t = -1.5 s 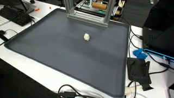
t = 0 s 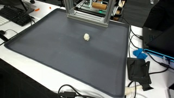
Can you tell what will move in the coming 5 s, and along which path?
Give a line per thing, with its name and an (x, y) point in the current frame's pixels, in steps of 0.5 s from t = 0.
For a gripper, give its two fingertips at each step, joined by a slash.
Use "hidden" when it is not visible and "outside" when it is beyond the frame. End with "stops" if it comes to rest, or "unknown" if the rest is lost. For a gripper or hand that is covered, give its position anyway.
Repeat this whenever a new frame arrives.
wooden roller: (100, 4) (100, 4) (100, 3) (99, 2) (98, 5) (97, 8) (91, 19) (89, 24) (86, 28) (85, 31) (88, 31)
black robot gripper: outside outside outside outside outside outside (87, 3)/(99, 5) (85, 8)/(97, 10) (83, 13)/(94, 16) (82, 17)/(92, 20) (84, 18)/(94, 21)

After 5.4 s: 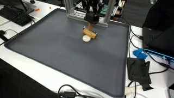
wooden roller: (90, 31) (90, 32) (89, 32) (88, 33) (89, 35) (90, 38) (90, 39) (89, 37) (89, 35) (89, 32) (89, 30)
black robot gripper: (86, 18)/(95, 21) (86, 19)/(96, 21) (85, 19)/(96, 21) (83, 21)/(95, 21) (84, 23)/(96, 23) (84, 26)/(97, 25) (84, 26)/(97, 25) (84, 24)/(96, 24) (84, 22)/(96, 22) (84, 20)/(95, 20) (84, 19)/(95, 19)

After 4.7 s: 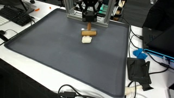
wooden roller: (89, 30) (89, 30) (90, 31) (90, 31) (89, 33) (89, 34) (88, 35) (88, 35) (90, 34) (92, 34) (86, 36)
black robot gripper: (84, 19)/(95, 19) (84, 19)/(95, 19) (85, 18)/(96, 19) (86, 17)/(96, 19) (86, 19)/(94, 23) (87, 20)/(93, 24) (87, 20)/(93, 25) (87, 20)/(93, 25) (89, 21)/(95, 25) (90, 21)/(97, 25) (85, 21)/(92, 26)

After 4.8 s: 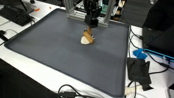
wooden roller: (89, 35) (82, 37) (83, 37) (86, 36) (92, 33) (92, 32) (92, 29) (92, 21) (92, 13) (92, 8) (94, 5)
black robot gripper: (87, 21)/(94, 25) (82, 22)/(89, 27) (82, 22)/(90, 26) (84, 21)/(93, 25) (90, 20)/(98, 24) (90, 19)/(99, 23) (90, 15)/(99, 18) (89, 4)/(99, 7) outside outside outside

